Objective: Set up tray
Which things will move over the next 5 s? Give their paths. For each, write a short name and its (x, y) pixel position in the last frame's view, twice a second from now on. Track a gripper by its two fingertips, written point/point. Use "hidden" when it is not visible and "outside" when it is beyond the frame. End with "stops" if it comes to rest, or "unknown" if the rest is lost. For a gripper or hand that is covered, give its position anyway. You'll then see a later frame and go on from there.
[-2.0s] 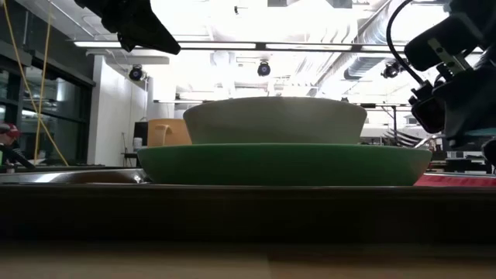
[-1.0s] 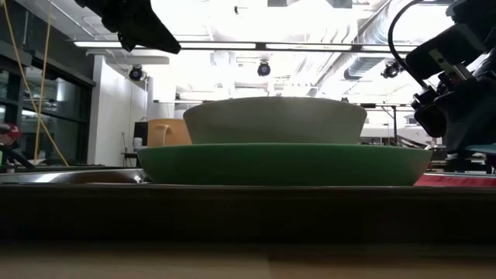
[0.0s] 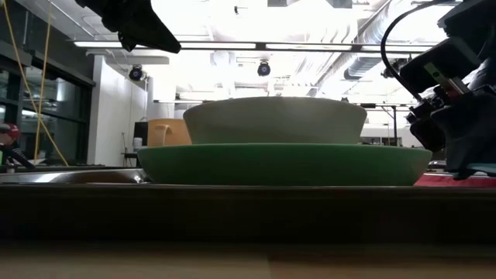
fork with teal handle: (448, 167) (446, 172) (444, 178) (443, 181) (443, 183) stops
robot's left gripper: (181, 50)/(181, 47) (181, 49)/(181, 47) (181, 49)/(181, 47) (181, 49)/(181, 47) (181, 49)/(181, 47) (181, 49)/(180, 46) (174, 46)/(173, 42) (165, 40)/(162, 34) (110, 44)/(107, 37) (30, 36)/(24, 26) outside
robot's right gripper: (453, 172)/(453, 172) (453, 178)/(453, 178) (452, 176)/(455, 180) (465, 172)/(475, 182) (493, 161)/outside (468, 94)/(472, 100) (440, 51)/(440, 55) (426, 31)/(425, 35) (422, 18)/(421, 21) (422, 18)/(421, 21) (419, 44)/(416, 50)

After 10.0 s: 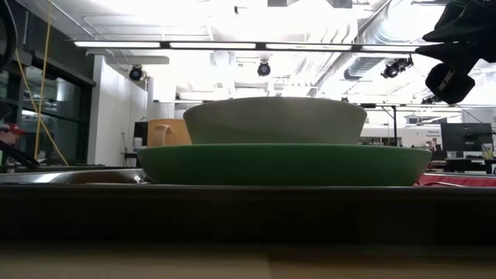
spoon with teal handle: hidden hidden hidden hidden hidden hidden (2, 11) (25, 19) (64, 32) (155, 35) (247, 35)
robot's left gripper: outside outside outside outside outside outside outside outside (69, 36)/(72, 34) (188, 43)/(190, 41) (263, 25)/(265, 22)
robot's right gripper: (424, 40)/(421, 47) (425, 40)/(421, 47) (425, 40)/(421, 47) (425, 39)/(421, 47) (424, 39)/(421, 47) (424, 39)/(420, 47) (424, 39)/(420, 47) (423, 40)/(419, 48) (411, 35)/(408, 42) (407, 37)/(405, 41) (396, 46)/(395, 50)

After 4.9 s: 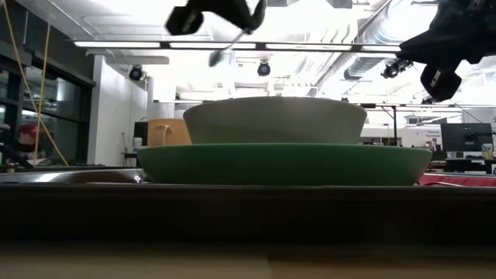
spoon with teal handle: (239, 36) (279, 34) (315, 36) (344, 45) (351, 49) (351, 52) (349, 57) (347, 59) stops
robot's left gripper: (249, 32)/(252, 29) (285, 14)/(287, 12) (328, 17)/(330, 15) (352, 32)/(354, 30) (350, 45)/(352, 43) (352, 42)/(354, 40) (352, 47)/(354, 45) (350, 49)/(352, 47) stops
robot's right gripper: (400, 49)/(399, 52) (385, 41)/(383, 45) (373, 24)/(370, 31) (365, 22)/(361, 35) (359, 25)/(354, 45) (353, 34)/(349, 55) (346, 35)/(342, 58) (340, 42)/(337, 62) (336, 49)/(335, 66) (335, 55)/(335, 62) (335, 59)/(335, 60)

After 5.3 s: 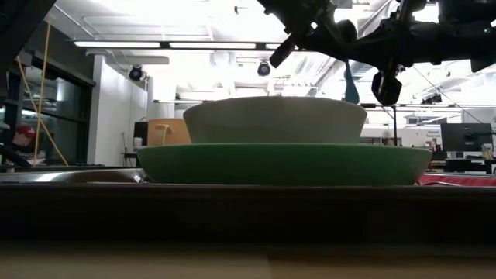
spoon with teal handle: (348, 63) (346, 63) (344, 62) (343, 63) (349, 69) (358, 76) (378, 84) (396, 93) (401, 100) (401, 114) (405, 130)
robot's left gripper: (353, 50)/(355, 48) (353, 52)/(355, 50) (351, 48)/(353, 46) (349, 48)/(351, 46) (342, 54)/(356, 38) (298, 87)/(318, 67) (243, 102)/(258, 91) (200, 98)/(209, 97) (198, 62)/(205, 64) (177, 42)/(184, 45) (163, 59)/(168, 56)
robot's right gripper: (335, 59)/(335, 59) (336, 59)/(336, 59) (336, 58)/(336, 58) (337, 57)/(337, 57) (338, 64)/(338, 64) (343, 56)/(343, 56) (354, 71)/(354, 71) (367, 82)/(367, 82) (369, 82)/(369, 82) (368, 98)/(368, 98) (368, 111)/(368, 111)

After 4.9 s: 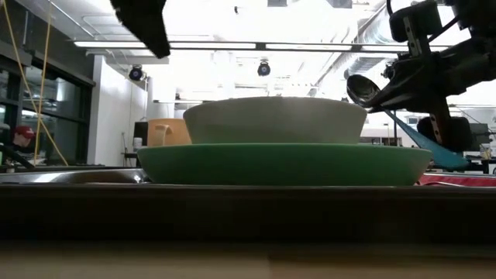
fork with teal handle: (443, 185) (443, 185) (443, 185) (440, 185) (441, 185) (450, 185) (461, 185) (468, 185) (474, 185) (478, 185) (481, 185)
spoon with teal handle: (403, 126) (411, 147) (415, 159) (419, 145) (423, 153) (429, 158) (438, 162) (444, 164) (450, 166) (454, 168) (456, 170)
metal tray: (252, 206) (252, 206) (251, 206) (247, 206) (249, 206) (257, 206) (268, 206) (274, 206) (279, 205) (285, 205) (288, 205)
green plate: (284, 166) (284, 166) (284, 166) (280, 166) (281, 166) (292, 166) (308, 167) (316, 167) (325, 167) (331, 167) (333, 167)
white bowl: (275, 126) (275, 126) (274, 126) (270, 125) (272, 125) (281, 125) (295, 126) (302, 126) (309, 126) (315, 127) (317, 127)
orange mug: (175, 150) (175, 150) (175, 150) (173, 150) (174, 150) (180, 151) (189, 151) (194, 152) (199, 152) (202, 152) (204, 152)
robot's left gripper: (165, 57)/(171, 54) (147, 58)/(149, 53) (140, 63)/(140, 55) (135, 66)/(132, 60) (138, 80)/(136, 75) (140, 84)/(137, 78) (140, 84)/(137, 78) (139, 84)/(136, 78) (138, 86)/(134, 79) (136, 87)/(133, 77) (132, 89)/(127, 79)
robot's right gripper: (367, 108)/(367, 108) (371, 130)/(371, 130) (372, 145)/(372, 145) (369, 130)/(369, 130) (380, 142)/(380, 142) (390, 163)/(390, 163) (402, 178)/(402, 178) (408, 182)/(408, 182) (413, 187)/(413, 187) (406, 177)/(406, 177) (406, 175)/(406, 176)

